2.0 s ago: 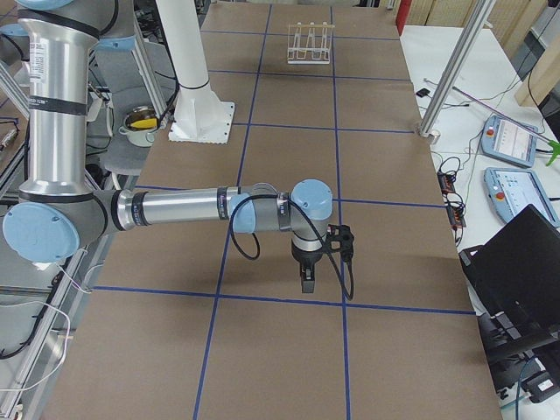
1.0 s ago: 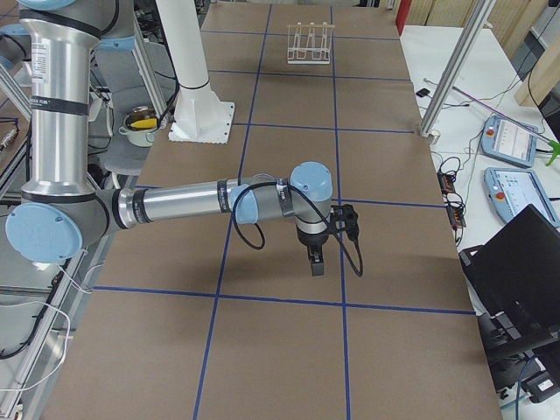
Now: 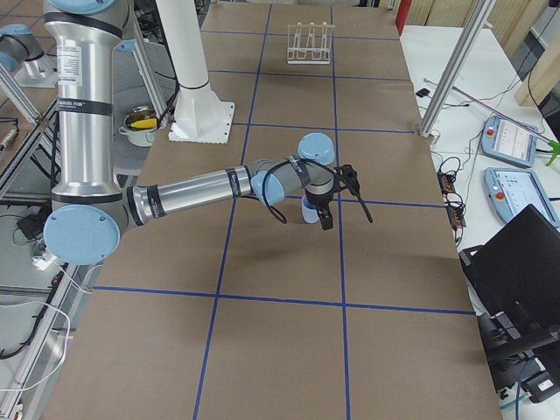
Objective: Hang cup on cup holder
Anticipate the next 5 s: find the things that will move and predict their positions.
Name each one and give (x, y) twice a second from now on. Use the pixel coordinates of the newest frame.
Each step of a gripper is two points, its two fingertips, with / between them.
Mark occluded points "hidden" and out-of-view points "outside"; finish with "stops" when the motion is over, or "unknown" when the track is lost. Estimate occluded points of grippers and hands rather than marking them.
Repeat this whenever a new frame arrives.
light blue cup: (310, 209) (310, 209) (310, 209) (309, 208) (309, 207) hidden hidden hidden hidden (291, 65) (283, 55)
robot's left gripper: outside outside outside outside outside outside outside outside outside (315, 12)/(309, 3) (300, 22)/(298, 6)
robot's right gripper: (316, 202)/(325, 225) (314, 199)/(323, 221) (312, 200)/(321, 220) (311, 211)/(314, 219) (315, 208)/(315, 209) (326, 189)/(327, 190) (334, 156)/(334, 157) (328, 126)/(328, 127) (314, 100)/(314, 101) (298, 82)/(298, 84) (285, 69)/(285, 70)

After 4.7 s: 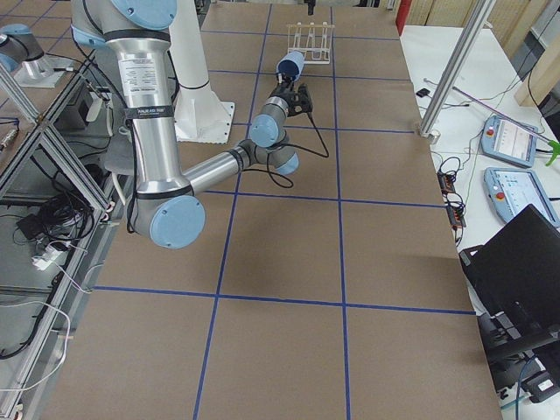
light blue cup: (291, 65) (279, 49) (273, 41) (270, 39) (268, 37) (269, 34) (270, 32) (269, 32) (269, 32) (272, 34) (282, 35)
robot's left gripper: (310, 16)/(306, 5) (292, 27)/(291, 8) (277, 34)/(277, 13) (274, 36)/(273, 15) (272, 38)/(272, 17) (271, 39)/(271, 18) (269, 36)/(269, 20) (269, 36)/(268, 19) (269, 36)/(268, 20) (271, 37)/(270, 20) (281, 38)/(280, 23)
robot's right gripper: (293, 78)/(293, 79) (281, 63)/(282, 64) (271, 54)/(272, 55) (270, 51)/(270, 52) (270, 49)/(270, 50) (271, 47)/(272, 48) (273, 44)/(273, 46) (269, 43)/(275, 55) (267, 58)/(276, 79) (292, 91)/(298, 114) (327, 126)/(328, 151)

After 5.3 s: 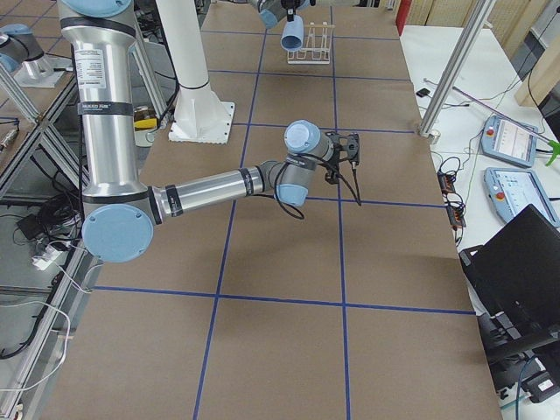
light blue cup: (292, 33) (303, 28) (311, 20) (317, 14) (320, 13) (323, 15) (326, 20) (329, 23) (331, 24) (330, 25) (329, 28)
robot's left gripper: (290, 37)/(289, 23) (306, 29)/(304, 20) (315, 18)/(312, 16) (317, 9)/(312, 13) (319, 5)/(315, 10) (323, 11)/(319, 16) (326, 14)/(322, 20) (330, 16)/(327, 23) (332, 18)/(329, 24) (330, 19)/(328, 26) (327, 21)/(325, 28)
robot's right gripper: (338, 147)/(339, 173) (345, 190)/(348, 216) (337, 222)/(344, 248) (324, 236)/(331, 262) (317, 246)/(322, 274) stops

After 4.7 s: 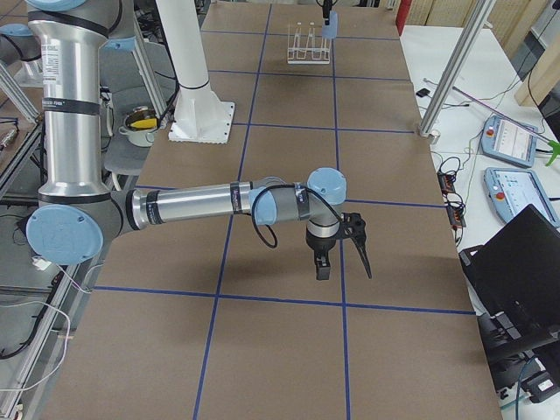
light blue cup: (330, 25) (328, 30) (326, 35) (327, 39) (327, 43) stops
robot's left gripper: (329, 20)/(327, 27) (326, 23)/(324, 30) (326, 29)/(324, 36) (327, 34)/(325, 41) (327, 36)/(325, 44) (329, 33)/(326, 42) (334, 16)/(329, 26) outside/(334, 4) outside outside outside
robot's right gripper: (316, 250)/(320, 277) (316, 249)/(320, 277) (316, 250)/(320, 277) (315, 250)/(320, 277) (315, 250)/(320, 277) (316, 249)/(321, 276) (316, 249)/(321, 277) (311, 256)/(314, 284) (302, 272)/(302, 303) (300, 275)/(300, 306) (301, 276)/(300, 307)

